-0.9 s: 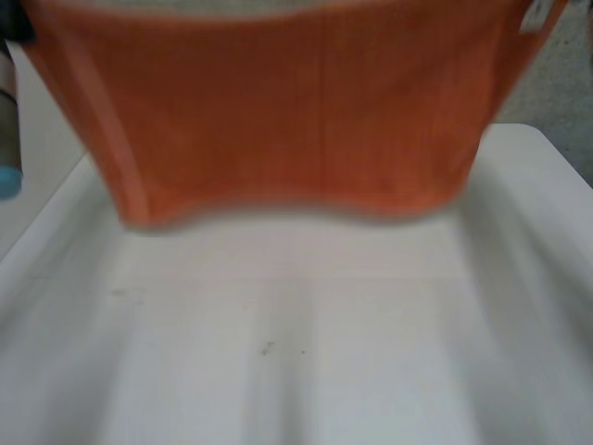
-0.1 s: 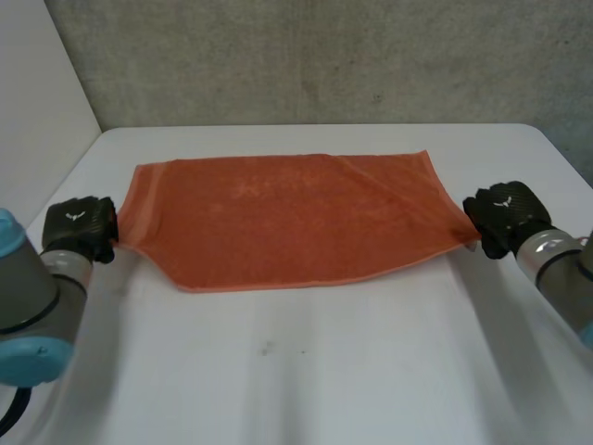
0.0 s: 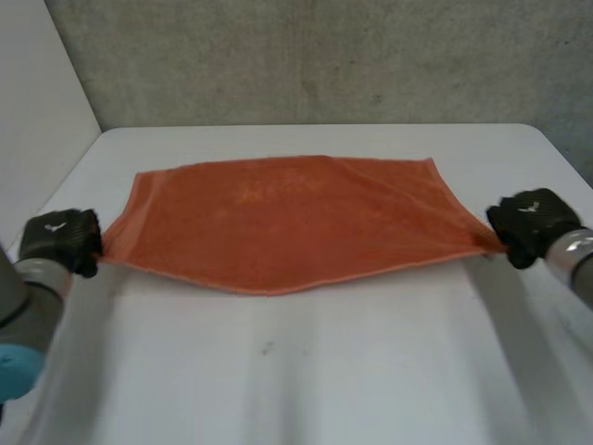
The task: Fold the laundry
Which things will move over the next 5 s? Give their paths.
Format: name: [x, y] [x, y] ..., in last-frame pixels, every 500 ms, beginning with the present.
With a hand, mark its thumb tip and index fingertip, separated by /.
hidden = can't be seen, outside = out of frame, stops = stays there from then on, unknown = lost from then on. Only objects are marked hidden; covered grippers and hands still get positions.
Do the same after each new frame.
orange towel: [293, 222] [314, 275] [309, 238] [309, 243] [309, 243] [344, 244] [374, 244] [343, 250] [314, 254] [297, 254] [281, 255]
left robot hand: [99, 259]/[96, 245] [79, 299]/[90, 274] [121, 215]/[125, 194] [142, 207]/[145, 132] [149, 244]/[154, 159] [151, 250]/[154, 162] [147, 245]/[149, 155] [169, 239]/[177, 147] [178, 238]/[187, 146] [174, 241]/[179, 149] [170, 244]/[171, 153]
right robot hand: [511, 253]/[498, 235] [554, 289]/[532, 268] [487, 201]/[476, 180] [492, 189]/[482, 117] [498, 262]/[485, 211] [557, 257]/[551, 234] [461, 182]/[449, 157] [352, 217]/[324, 159] [304, 250]/[267, 177] [289, 263]/[253, 188] [275, 275]/[238, 200]

